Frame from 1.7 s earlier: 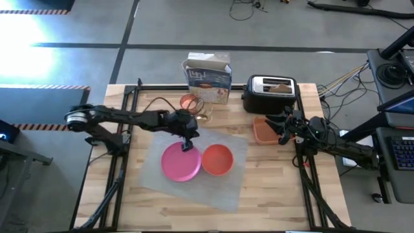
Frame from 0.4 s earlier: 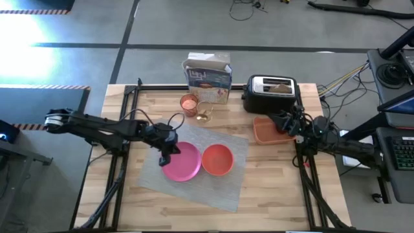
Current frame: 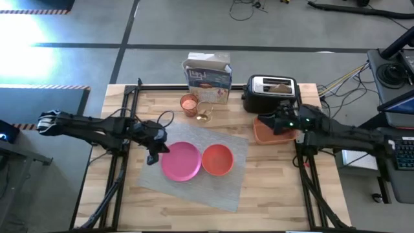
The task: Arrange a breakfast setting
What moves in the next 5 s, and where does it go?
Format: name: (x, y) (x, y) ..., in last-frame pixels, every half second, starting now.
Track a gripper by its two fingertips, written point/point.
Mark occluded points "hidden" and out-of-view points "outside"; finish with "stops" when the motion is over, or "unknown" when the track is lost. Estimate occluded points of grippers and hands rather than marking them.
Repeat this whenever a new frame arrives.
gray placemat: (195, 162) (195, 162) (195, 162) (195, 162) (195, 162) (195, 162) (195, 162) (198, 162) (201, 162) (203, 161) (204, 160)
orange bowl: (217, 159) (217, 159) (217, 159) (217, 159) (217, 159) (217, 159) (217, 159) (220, 157) (222, 154) (223, 151) (224, 150)
robot's left gripper: (169, 152)/(169, 152) (158, 152)/(158, 152) (157, 146)/(157, 146) (154, 148)/(154, 148) (155, 148)/(155, 148) (157, 149)/(157, 149) (159, 149)/(159, 149) (160, 152)/(160, 152) (163, 157)/(163, 157) stops
robot's right gripper: (253, 120)/(254, 118) (240, 150)/(241, 148) (235, 170)/(236, 168) (234, 179)/(235, 177) (232, 179)/(233, 177) (233, 177)/(234, 176) (237, 177)/(238, 176) (240, 174)/(241, 172) (242, 167)/(243, 166) (245, 162)/(246, 160) (244, 161)/(246, 160)

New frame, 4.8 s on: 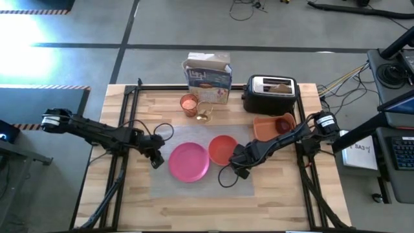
orange rectangular basket: (275, 129) (275, 129) (275, 129) (275, 129) (275, 129) (275, 129) (275, 129) (276, 129) (277, 139) (278, 149) (280, 163)
dark red fruit: (283, 126) (283, 126) (283, 126) (283, 126) (283, 126) (283, 126) (283, 126) (283, 126) (285, 140) (287, 154) (289, 170)
robot's left gripper: (162, 158)/(162, 158) (163, 155)/(163, 155) (167, 151)/(167, 151) (168, 143)/(168, 143) (180, 135)/(180, 135) (185, 128)/(185, 128) (185, 114)/(185, 114) (188, 110)/(188, 110) stops
robot's right gripper: (246, 161)/(247, 159) (246, 161)/(247, 159) (249, 160)/(250, 158) (255, 158)/(258, 154) (262, 150)/(266, 145) (262, 143)/(266, 136) (262, 141)/(265, 135) (263, 144)/(264, 142) (265, 147)/(265, 147) (263, 153)/(263, 153) (265, 172)/(265, 172)

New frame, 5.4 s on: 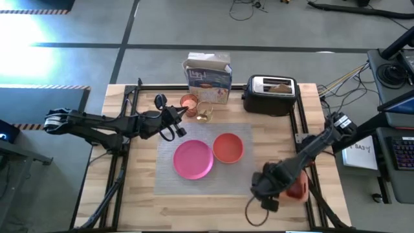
orange rectangular basket: (286, 184) (286, 208) (292, 207) (295, 206) stops
dark red fruit: (294, 190) (293, 221) (298, 221) (300, 221) (301, 219) stops
robot's right gripper: (270, 196)/(270, 196) (268, 202)/(268, 202) (276, 198)/(276, 198) (280, 197)/(281, 196) (282, 192)/(288, 190) (277, 195)/(284, 193) (277, 202)/(285, 200) (292, 213)/(299, 210) (292, 211)/(299, 209) (290, 211)/(300, 206) (291, 223)/(301, 214)

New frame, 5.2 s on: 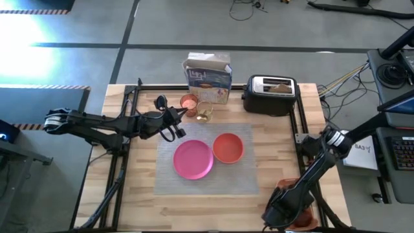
dark red fruit: (301, 218) (303, 220) (304, 222) (304, 223) (302, 222) (296, 221) (284, 220) stops
robot's right gripper: (294, 226)/(304, 216) (298, 224)/(306, 214) (296, 230)/(302, 220) (297, 227)/(300, 222) (297, 223)/(300, 219) (287, 217)/(291, 211) (280, 200)/(284, 195) (278, 202)/(283, 197) (281, 217)/(288, 210) (282, 228)/(288, 220) (280, 226)/(285, 217)

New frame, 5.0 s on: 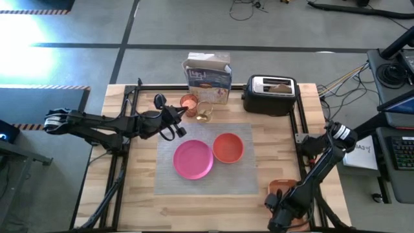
robot's left gripper: (188, 107)/(188, 107) (188, 107)/(188, 107) (188, 107)/(188, 107) (188, 108)/(188, 108) (188, 108)/(188, 108) (188, 108)/(188, 108) (189, 109)/(189, 109) (187, 112)/(187, 112) (188, 116)/(188, 116) (183, 115)/(183, 115) (183, 114)/(183, 114)
robot's right gripper: (280, 226)/(285, 217) (282, 218)/(285, 214) (283, 219)/(285, 214) (288, 227)/(292, 221) outside outside (284, 197)/(289, 194) (259, 171)/(262, 167) (250, 152)/(254, 147) (250, 144)/(252, 139) (249, 144)/(252, 139)

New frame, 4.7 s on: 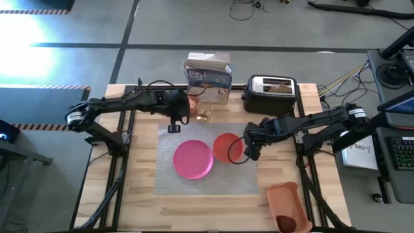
translucent red cup: (190, 105) (190, 105) (190, 105) (190, 105) (190, 105) (190, 105) (190, 105) (187, 104) (185, 107) (188, 116) (194, 123)
robot's left gripper: (184, 116)/(184, 116) (185, 117)/(185, 117) (186, 117)/(186, 117) (188, 114)/(188, 114) (187, 106)/(187, 112) (187, 105)/(187, 112) (189, 106)/(189, 113) (189, 109)/(189, 110) (187, 113)/(187, 113) (189, 122)/(189, 122) (193, 133)/(193, 133)

